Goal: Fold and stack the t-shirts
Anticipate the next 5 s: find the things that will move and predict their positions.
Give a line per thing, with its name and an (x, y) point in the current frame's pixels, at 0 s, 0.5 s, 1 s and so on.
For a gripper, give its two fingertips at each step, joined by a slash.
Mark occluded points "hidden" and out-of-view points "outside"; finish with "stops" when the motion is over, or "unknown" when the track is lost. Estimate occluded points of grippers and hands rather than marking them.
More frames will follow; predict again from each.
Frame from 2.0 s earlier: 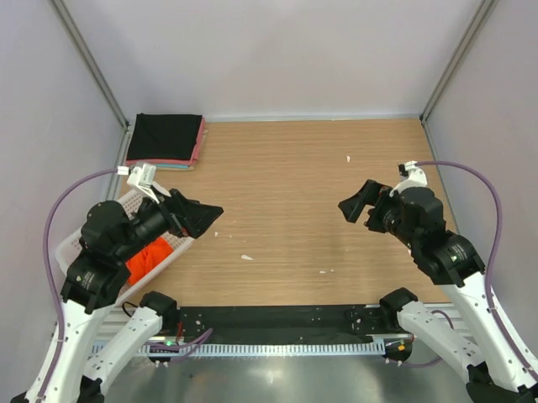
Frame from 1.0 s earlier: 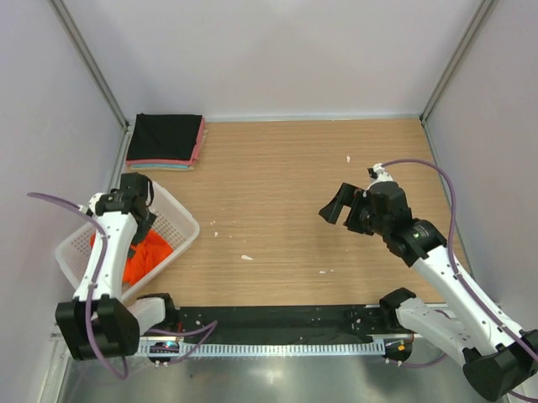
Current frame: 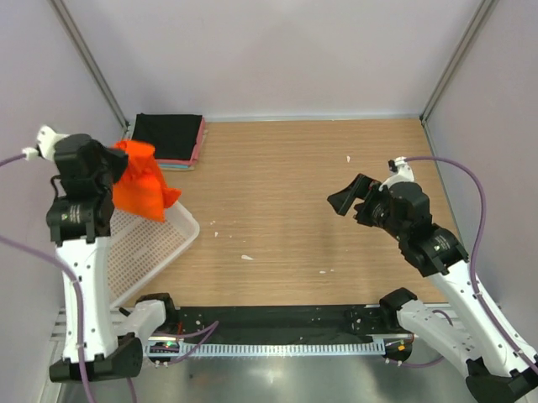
orange t-shirt: (141, 181) (227, 192) (286, 207) (310, 206) (320, 204) (334, 194) (336, 190) (338, 188) (335, 187) (320, 198) (315, 211)
robot's left gripper: (121, 150)/(121, 150) (236, 134)/(236, 134) (324, 207)/(324, 207) (314, 188)/(322, 184) (268, 217)/(281, 216) (269, 204)/(272, 204) (283, 171)/(295, 170) (273, 206)/(284, 206) (263, 212)/(275, 212) (255, 229)/(267, 226) (267, 246)/(279, 243)
robot's right gripper: (330, 197)/(354, 205) (344, 180)/(371, 192) (339, 202)/(365, 215) (350, 193)/(375, 207) (376, 188)/(393, 202) (382, 176)/(398, 191) (375, 194)/(389, 206) (384, 207)/(395, 216) (380, 215)/(380, 215) (313, 244)/(313, 244) (300, 227)/(314, 234)

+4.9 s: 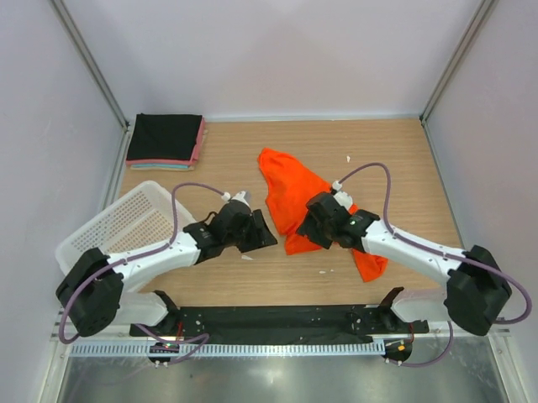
orange t-shirt: (315, 211) (316, 212) (316, 212) (316, 212) (315, 209) (311, 206) (309, 211) (307, 214) (302, 214) (306, 215) (306, 215)
robot's left gripper: (264, 244)/(276, 241) (289, 253)/(299, 249) (284, 251)/(293, 247) (290, 249)/(297, 246) (284, 245)/(284, 245) (252, 188)/(252, 188) (215, 158)/(215, 158) (217, 219)/(217, 219) (214, 219)/(214, 219) (218, 222)/(218, 222) (218, 222)/(218, 222)
robot's right gripper: (298, 231)/(311, 239) (325, 215)/(339, 223) (331, 219)/(345, 228) (351, 252)/(365, 265) (357, 264)/(369, 275) (387, 219)/(387, 219) (434, 180)/(434, 180) (388, 215)/(407, 229) (378, 229)/(389, 244) (369, 209)/(375, 218) (364, 211)/(370, 219)

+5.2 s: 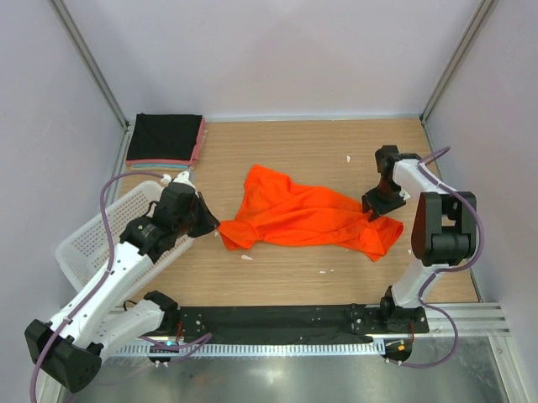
orange t-shirt: (306, 215) (306, 215) (320, 205) (324, 202) (308, 212) (302, 223) (303, 233) (295, 201) (296, 198) (295, 204) (294, 207)
robot's left gripper: (218, 222)/(218, 222) (218, 222)/(218, 222) (218, 219)/(218, 219) (193, 121)/(193, 121) (150, 155)/(150, 155) (180, 111)/(180, 111) (240, 130)/(240, 130) (238, 123)/(238, 123) (228, 124)/(228, 124) (222, 146)/(222, 146) (221, 176)/(221, 176)
robot's right gripper: (365, 214)/(371, 221) (367, 216)/(370, 221) (373, 217)/(373, 217) (438, 106)/(438, 106) (491, 172)/(491, 172) (461, 137)/(461, 137) (389, 159)/(389, 159) (379, 149)/(379, 149) (387, 148)/(387, 148) (388, 160)/(388, 160) (383, 184)/(383, 184)

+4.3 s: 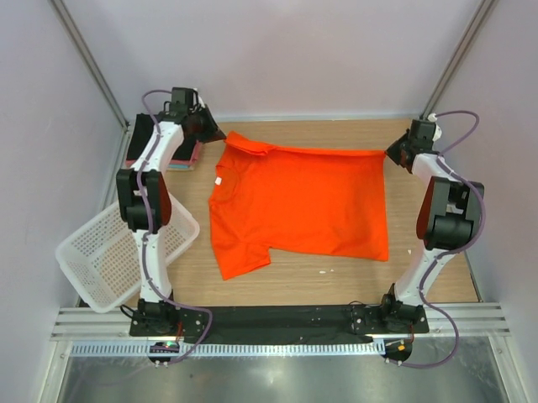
orange t-shirt: (296, 202) (295, 206) (293, 210) (293, 213) (293, 216) (293, 219) (293, 219) (293, 219) (313, 215) (318, 214) (318, 214)
robot's left gripper: (225, 137)/(225, 137) (221, 166)/(221, 166) (221, 178)/(221, 178) (220, 188)/(220, 188) (218, 193)/(218, 193) (221, 206)/(221, 206) (218, 201)/(225, 198) (222, 186)/(229, 183) (224, 175)/(231, 172) (231, 184)/(239, 181) (241, 210)/(251, 205)
robot's right gripper: (388, 153)/(388, 153) (384, 178)/(384, 178) (384, 186)/(384, 186) (383, 191)/(383, 191) (382, 200)/(382, 200) (382, 201)/(382, 201) (385, 199)/(390, 205) (376, 200)/(379, 203) (394, 188)/(398, 192) (380, 171)/(387, 177) (305, 190)/(314, 194)

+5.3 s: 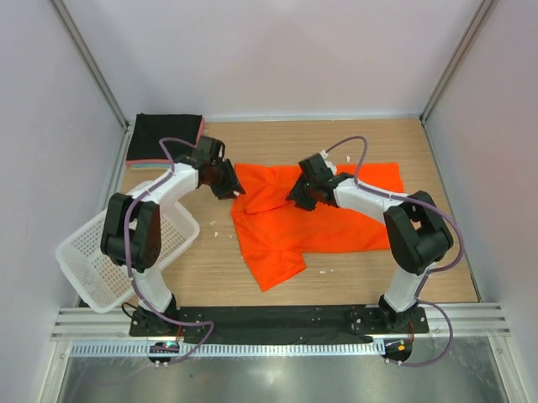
robot's left gripper: (237, 196)/(244, 192) (224, 175)/(224, 175) (226, 179)/(226, 179) (226, 179)/(226, 179) (227, 182)/(227, 182) (227, 181)/(227, 181) (227, 180)/(227, 180) (230, 182)/(230, 182) (228, 182)/(228, 182) (224, 169)/(225, 169) (242, 179)/(242, 179)
robot's right gripper: (287, 199)/(295, 205) (250, 205)/(259, 209) (247, 206)/(255, 206) (252, 209)/(252, 209) (255, 211)/(255, 211) (257, 213)/(257, 213) (257, 210)/(257, 210) (258, 211)/(258, 211) (258, 215)/(258, 215) (274, 203)/(281, 202) (292, 201)/(298, 201)

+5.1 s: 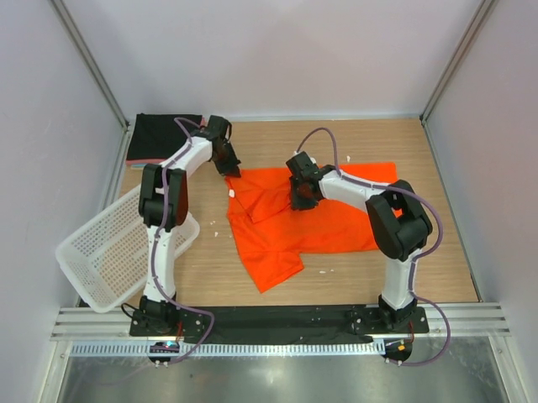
orange t-shirt: (314, 216) (314, 215) (311, 206) (306, 194) stops
robot's left gripper: (239, 176)/(239, 176) (238, 172)/(238, 172) (239, 168)/(239, 168) (233, 154)/(233, 154) (228, 151)/(232, 150) (269, 241)/(276, 246) (270, 250)/(277, 257) (271, 251)/(274, 253) (270, 250)/(270, 250) (273, 251)/(273, 251) (275, 256)/(275, 256)
robot's right gripper: (294, 208)/(300, 208) (313, 196)/(317, 196) (351, 173)/(354, 174) (354, 150)/(357, 152) (358, 147)/(365, 151) (370, 180)/(381, 188) (374, 188)/(384, 197) (381, 194)/(391, 203) (398, 217)/(406, 228) (399, 225)/(405, 234) (403, 225)/(408, 232)

